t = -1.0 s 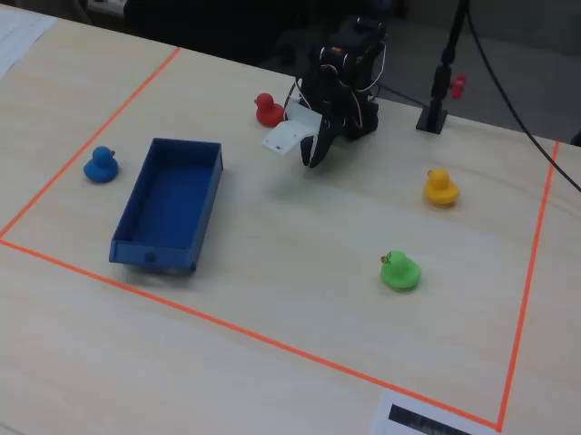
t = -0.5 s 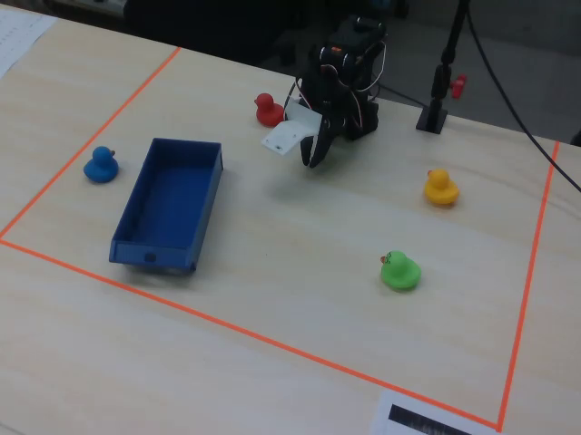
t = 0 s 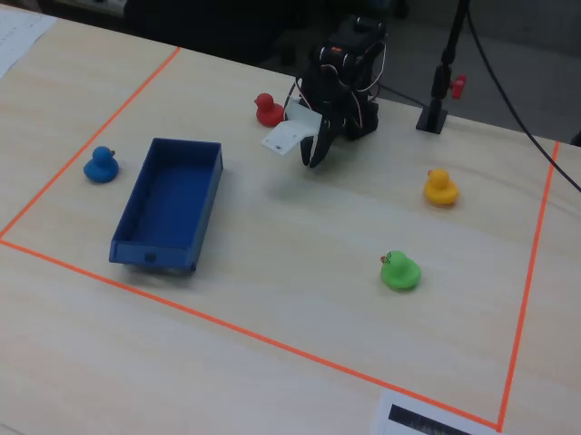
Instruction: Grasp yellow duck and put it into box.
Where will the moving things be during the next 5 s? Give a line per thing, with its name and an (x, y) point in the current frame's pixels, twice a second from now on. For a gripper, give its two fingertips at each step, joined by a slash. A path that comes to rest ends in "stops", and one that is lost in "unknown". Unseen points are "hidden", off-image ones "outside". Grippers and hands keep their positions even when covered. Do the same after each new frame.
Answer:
yellow rubber duck: (441, 188) (441, 188) (441, 188) (441, 188) (441, 188) (441, 188) (441, 188) (441, 188) (441, 188) (441, 188) (372, 171)
black robot gripper: (306, 165)/(312, 167) (306, 165)/(312, 167) (306, 165)/(312, 167) (306, 154)/(317, 156) (315, 108)/(348, 113) (373, 130)/(423, 129) (402, 155)/(452, 151) (403, 169)/(452, 165) (411, 176)/(459, 171) (420, 183)/(467, 177) (359, 165)/(394, 165)

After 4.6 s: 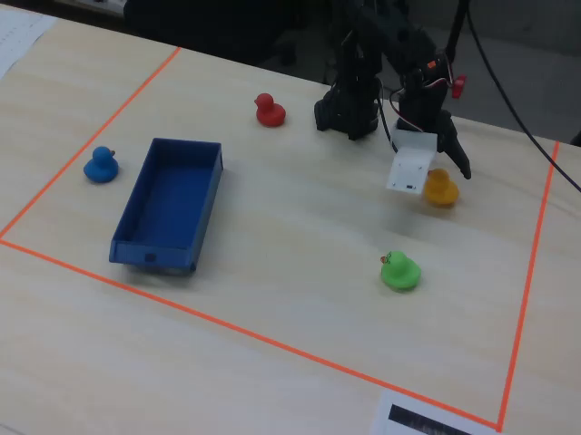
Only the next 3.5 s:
yellow rubber duck: (441, 188) (355, 166) (268, 145) (206, 139) (182, 156) (178, 164) (179, 170) (181, 176)
black robot gripper: (421, 184)/(468, 179) (344, 160)/(376, 162) (266, 137)/(283, 145) (209, 129)/(218, 141) (184, 145)/(192, 157) (217, 153)/(224, 163) (264, 161)/(271, 166) (311, 168)/(318, 169)

